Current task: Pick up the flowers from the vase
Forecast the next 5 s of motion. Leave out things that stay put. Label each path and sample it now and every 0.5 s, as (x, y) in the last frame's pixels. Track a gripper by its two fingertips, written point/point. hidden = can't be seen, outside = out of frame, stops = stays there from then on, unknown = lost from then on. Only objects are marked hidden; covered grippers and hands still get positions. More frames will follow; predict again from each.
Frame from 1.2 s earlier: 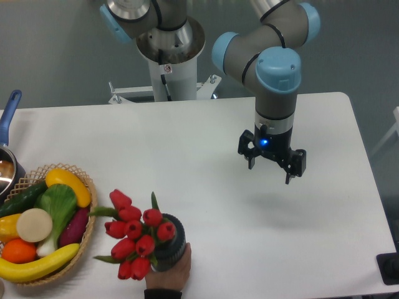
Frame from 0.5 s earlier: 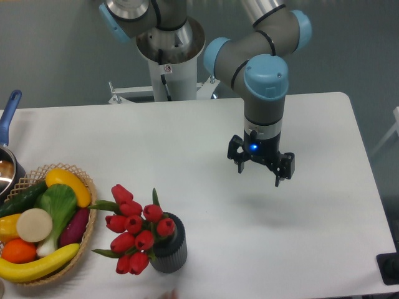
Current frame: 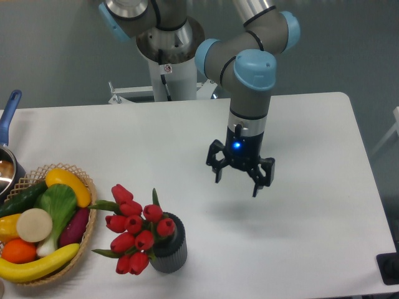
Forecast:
red tulip bouquet: (135, 230) (135, 230) (135, 230) (135, 230) (131, 234) (127, 234) (131, 208) (150, 191) (183, 180) (229, 183) (251, 195)
dark gray ribbed vase: (168, 243) (168, 243) (168, 243) (168, 243) (163, 237) (162, 230) stops
gripper: (253, 194)/(219, 181) (214, 224)/(179, 201) (184, 227)/(154, 199) (163, 238)/(136, 206) (152, 235)/(141, 223) (151, 228)/(151, 228) (144, 202)/(144, 202) (158, 190)/(158, 190) (183, 180)/(183, 180) (245, 187)/(245, 187) (258, 182)/(258, 182)

